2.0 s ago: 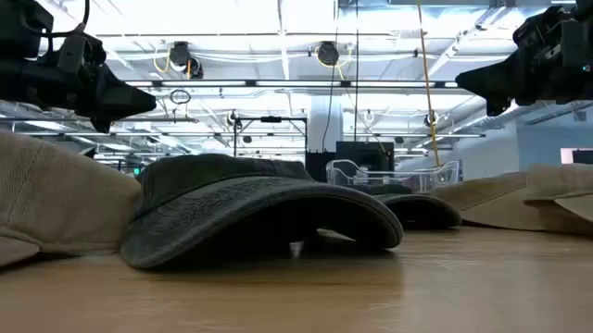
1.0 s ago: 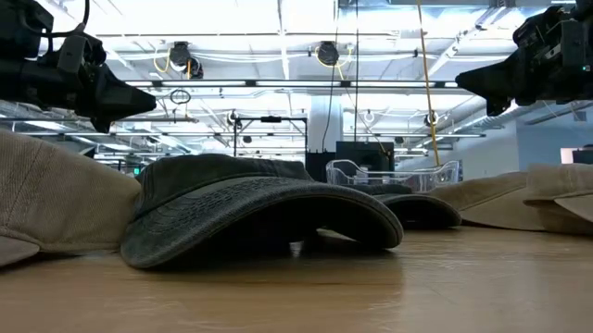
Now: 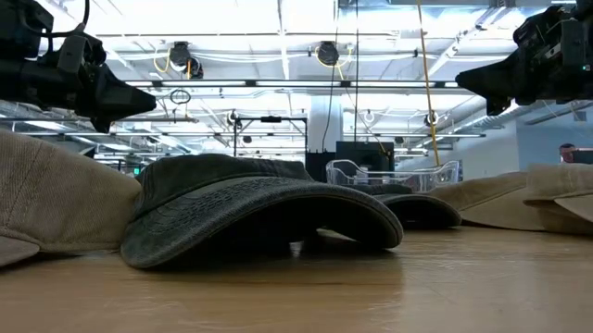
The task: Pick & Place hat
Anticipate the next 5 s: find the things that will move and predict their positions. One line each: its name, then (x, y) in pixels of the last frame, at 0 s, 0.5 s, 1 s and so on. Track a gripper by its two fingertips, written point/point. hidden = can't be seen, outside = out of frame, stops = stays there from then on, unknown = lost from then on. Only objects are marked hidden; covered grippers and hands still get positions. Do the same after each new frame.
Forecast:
robot's right gripper: (456, 100)/(456, 100) (437, 78)/(437, 78) (385, 46)/(385, 46) (413, 84)/(413, 84) (505, 127)/(509, 128) (499, 128)/(509, 136) (465, 71)/(465, 71) (476, 76)/(476, 76) (479, 86)/(479, 86) (465, 64)/(465, 64) (449, 68)/(449, 68)

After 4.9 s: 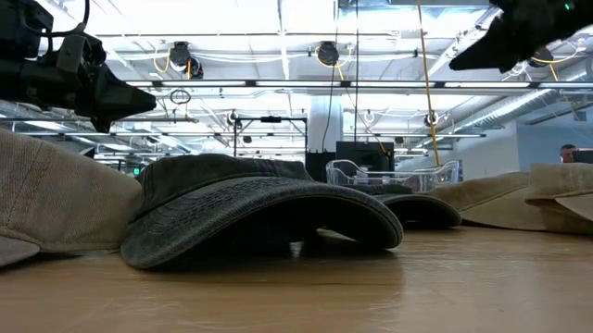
tan visor hat: (498, 201) (498, 201) (498, 201) (495, 185) (492, 169) (489, 153) (437, 127) (394, 114) (388, 147) (385, 167) (390, 181)
robot's right gripper: (449, 67)/(449, 67) (452, 98)/(452, 98) (502, 145)/(509, 146) (506, 186)/(532, 189) (524, 212)/(528, 213) (487, 161)/(487, 161) (435, 91)/(435, 91) (413, 99)/(413, 100) (418, 136)/(418, 136) (406, 147)/(409, 149) (402, 144)/(416, 149)

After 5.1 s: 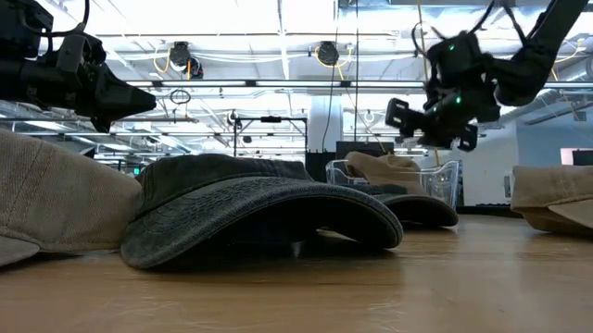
robot's left gripper: (158, 104)/(157, 100) (158, 104)/(157, 100) (158, 104)/(157, 100) (159, 91)/(158, 86) (165, 70)/(165, 69) (124, 83)/(126, 82) (90, 132)/(108, 131) (75, 162)/(92, 168) (50, 191)/(64, 197) (48, 194)/(49, 194) (108, 108)/(108, 108)
robot's right gripper: (402, 136)/(417, 142) (391, 95)/(395, 98) (425, 113)/(425, 113) (481, 167)/(481, 167) (478, 190)/(478, 190) (448, 160)/(448, 160) (438, 147)/(438, 147) (438, 147)/(438, 147) (433, 143)/(433, 143) stops

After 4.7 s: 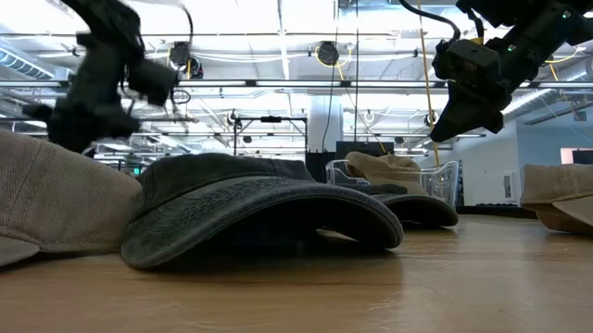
dark green visor hat: hidden hidden hidden (239, 145) (233, 161) hidden hidden hidden hidden hidden hidden
robot's left gripper: (49, 168)/(50, 168) (159, 76)/(160, 76) (220, 89)/(220, 89) (214, 137)/(214, 137) (208, 151)/(209, 151) (207, 153)/(215, 148) (224, 139)/(240, 125) (246, 71)/(250, 65) (247, 88)/(247, 87) (224, 116)/(224, 116) (205, 109)/(205, 109)
robot's right gripper: (430, 141)/(430, 141) (427, 141)/(427, 141) (413, 129)/(413, 129) (414, 129)/(414, 129) (414, 129)/(414, 129) (414, 129)/(414, 129) (414, 129)/(414, 129) (413, 129)/(413, 129) (401, 112)/(401, 112) (396, 100)/(396, 100) (407, 111)/(407, 111)

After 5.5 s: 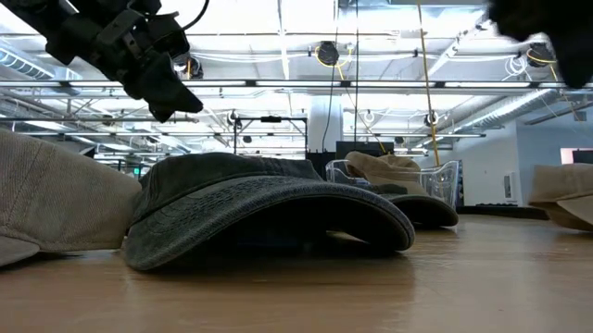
tan visor hat: (573, 197) (575, 198) (573, 201) (559, 204) (505, 205) (501, 205) (492, 205) (483, 204) (459, 187) (414, 144) (369, 102)
dark green visor hat: (392, 207) (392, 207) (392, 207) (386, 207) (362, 207) (359, 207) hidden hidden hidden hidden hidden
robot's left gripper: (203, 108)/(203, 108) (204, 107)/(204, 106) (209, 100)/(209, 99) (211, 99)/(211, 98) (217, 89)/(217, 88) (217, 89)/(217, 88) (218, 90)/(218, 90) (218, 90)/(218, 89) (218, 89)/(218, 89) (218, 89)/(218, 89) (224, 70)/(224, 69)
robot's right gripper: (572, 96)/(575, 97) outside outside outside (524, 194)/(563, 220) (563, 198)/outside (532, 215)/(581, 244) (533, 228)/(551, 239) (458, 163)/(458, 163) (400, 85)/(400, 85) (368, 44)/(368, 44)

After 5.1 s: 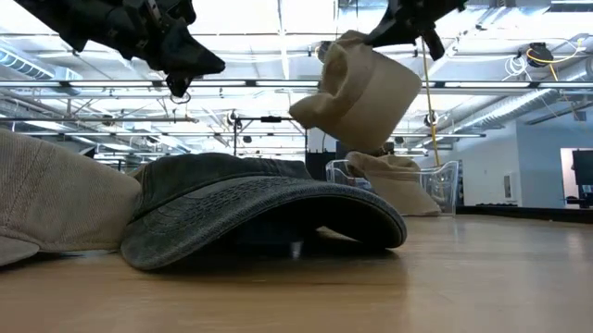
tan visor hat: (359, 93) (378, 113) (378, 161) (379, 163) (381, 166) stops
robot's left gripper: (226, 67)/(225, 66) (229, 78)/(229, 78) (229, 81)/(229, 80) (229, 81)/(229, 80) (230, 77)/(231, 76) (231, 76)/(231, 76) (231, 74)/(231, 73) (218, 54)/(218, 54) outside (192, 38)/(193, 37) (136, 98)/(159, 91)
robot's right gripper: (367, 46)/(367, 46) (381, 74)/(381, 74) (404, 129)/(404, 129) (415, 149)/(415, 149) (412, 147)/(418, 149) (417, 102)/(430, 108) (382, 52)/(382, 53) (389, 113)/(389, 113) (468, 133)/(468, 133) (512, 165)/(512, 165) (511, 172)/(511, 172)

